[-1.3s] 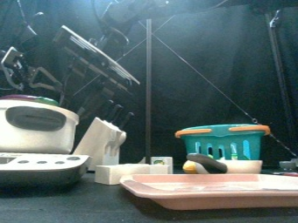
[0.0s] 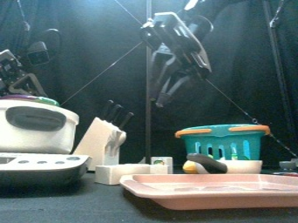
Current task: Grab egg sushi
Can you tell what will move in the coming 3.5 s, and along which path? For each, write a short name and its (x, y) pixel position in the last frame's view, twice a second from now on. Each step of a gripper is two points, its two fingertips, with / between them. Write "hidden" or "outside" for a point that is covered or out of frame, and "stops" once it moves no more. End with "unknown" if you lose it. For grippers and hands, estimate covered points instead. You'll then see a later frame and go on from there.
left gripper: (45, 115)/(53, 110) (44, 128)/(52, 122) (42, 144)/(49, 139) (44, 161)/(53, 157) (43, 166)/(50, 162) (50, 155)/(57, 152) (57, 145)/(64, 141) (62, 137)/(69, 133)
right gripper: (153, 100)/(159, 106) (174, 102)/(179, 108) (186, 99)/(189, 106) (185, 98)/(188, 105) (185, 100)/(188, 107) (185, 101)/(188, 108) (185, 102)/(188, 110) (185, 103)/(189, 111)

